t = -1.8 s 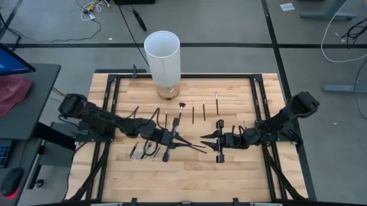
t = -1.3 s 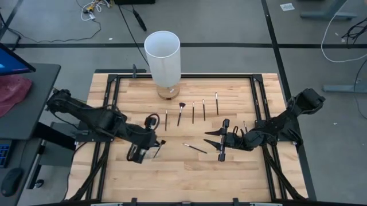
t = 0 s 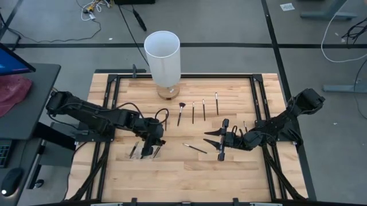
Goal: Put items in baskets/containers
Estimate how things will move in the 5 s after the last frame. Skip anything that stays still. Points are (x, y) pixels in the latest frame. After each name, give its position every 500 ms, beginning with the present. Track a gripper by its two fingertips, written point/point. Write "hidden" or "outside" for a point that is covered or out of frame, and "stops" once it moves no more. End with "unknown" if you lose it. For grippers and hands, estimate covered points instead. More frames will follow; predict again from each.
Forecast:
robot's left gripper: (162, 144)/(162, 145) (163, 140)/(163, 143) (169, 129)/(169, 133) (176, 119)/(177, 122) (178, 124)/(178, 127) (178, 124)/(178, 128) stops
robot's right gripper: (203, 139)/(204, 133) (203, 139)/(204, 133) (202, 134)/(204, 130) (225, 135)/(229, 132) (237, 128)/(243, 126) (239, 127)/(244, 125) (239, 128)/(245, 126) (241, 128)/(245, 126) (243, 127)/(247, 125) (242, 130)/(248, 127) (241, 130)/(245, 129)

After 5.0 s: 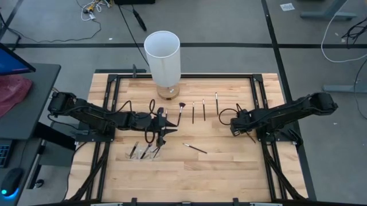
thin silver-tipped makeup brush: (247, 133) (247, 133) (247, 133) (230, 130) (213, 128) (202, 129) (196, 131) (191, 133) (167, 137) (149, 145) (144, 148)
robot's left gripper: (177, 127)/(178, 130) (177, 127)/(178, 130) (177, 127)/(178, 130) (177, 127)/(178, 130) (184, 132)/(184, 135) (197, 124)/(196, 134) (198, 127)/(198, 132) (197, 136)/(197, 137) (173, 136)/(173, 137) (153, 144)/(153, 144) (146, 149)/(146, 150)
robot's right gripper: (241, 130)/(245, 129) (242, 129)/(243, 129) (240, 128)/(240, 128) (221, 130)/(221, 130) (206, 124)/(206, 124) (197, 127)/(197, 127) (193, 130)/(193, 130) (193, 132)/(193, 131) (198, 133)/(200, 127) stops

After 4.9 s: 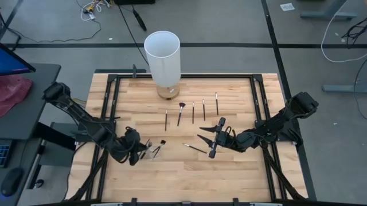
robot's left gripper: (147, 147)/(147, 148) (145, 150)/(146, 151) (146, 147)/(146, 148) (146, 149)/(146, 150) (145, 150)/(146, 154) (152, 135)/(153, 139) (159, 126)/(161, 131) (167, 125)/(168, 129) (176, 132)/(177, 137) (177, 134)/(178, 139) (178, 135)/(178, 139)
robot's right gripper: (197, 135)/(199, 128) (197, 133)/(199, 127) (197, 133)/(199, 127) (197, 133)/(199, 127) (197, 133)/(199, 127) (197, 134)/(199, 128) (197, 144)/(199, 138) (194, 151)/(196, 143) (194, 151)/(195, 145) (199, 148)/(199, 147) (202, 147)/(202, 147)

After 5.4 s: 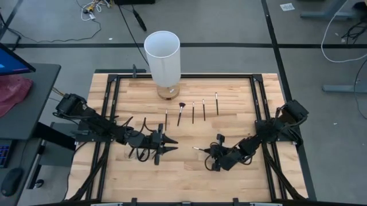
black brush with silver ferrule: (205, 151) (200, 152) (197, 155) (189, 157) (180, 158) (167, 159) (155, 153) hidden hidden hidden hidden
robot's left gripper: (178, 143)/(178, 148) (178, 145)/(178, 151) (184, 145)/(182, 157) (192, 154)/(190, 163) (191, 158)/(191, 159) (173, 158)/(172, 159) (158, 146)/(158, 147) (157, 147)/(158, 148) (159, 148)/(160, 149) (161, 147)/(161, 148) (161, 145)/(161, 148)
robot's right gripper: (205, 150)/(205, 150) (200, 152)/(200, 152) (195, 156)/(195, 155) (194, 156)/(194, 155) (194, 156)/(194, 156) (197, 151)/(199, 145) stops

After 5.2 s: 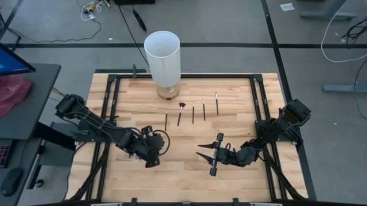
robot's left gripper: (161, 144)/(162, 148) (159, 141)/(160, 146) (159, 118)/(161, 123) (172, 111)/(176, 116) (178, 108)/(183, 114) (180, 111)/(184, 116) (180, 117)/(180, 118) (182, 117)/(183, 117) (183, 119)/(184, 120) (178, 115)/(180, 120) (181, 117)/(183, 121)
robot's right gripper: (196, 153)/(198, 146) (196, 152)/(198, 146) (193, 148)/(195, 142) (197, 148)/(199, 142) (198, 150)/(200, 143) (198, 150)/(200, 144) (198, 150)/(201, 144) (202, 160)/(204, 154) (201, 155)/(203, 150) (200, 154)/(202, 148) (199, 151)/(201, 145)

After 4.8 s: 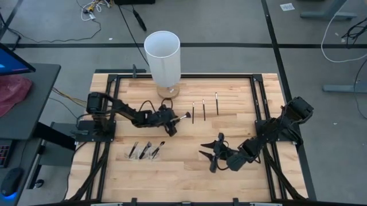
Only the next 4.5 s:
robot's left gripper: (178, 117)/(180, 120) (179, 119)/(180, 120) (180, 119)/(180, 120) (182, 118)/(182, 119) (179, 115)/(180, 120) (179, 120)/(179, 122) (180, 121)/(180, 122) (183, 122)/(183, 122) (184, 121)/(184, 123) (180, 121)/(179, 125)

